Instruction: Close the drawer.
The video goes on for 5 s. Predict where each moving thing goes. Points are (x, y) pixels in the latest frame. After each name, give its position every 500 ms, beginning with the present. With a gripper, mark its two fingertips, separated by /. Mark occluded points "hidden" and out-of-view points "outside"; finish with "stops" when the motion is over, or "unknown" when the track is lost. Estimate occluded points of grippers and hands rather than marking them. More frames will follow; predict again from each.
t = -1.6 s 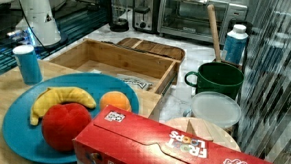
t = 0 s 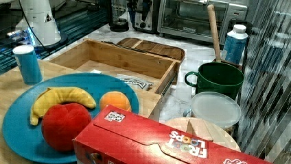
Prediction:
wooden drawer: (117, 68) (117, 68) (117, 68) (117, 69) (116, 69) (113, 72) (109, 75) hidden hidden hidden hidden
robot gripper: (133, 26)/(135, 26) (137, 33)/(139, 33) (141, 39)/(143, 39) (144, 46)/(146, 46) (139, 51)/(141, 51) (137, 55)/(139, 55) (137, 59)/(139, 59) (127, 68)/(129, 68) (111, 81)/(114, 81) (113, 81)/(116, 81) (114, 81)/(117, 81)

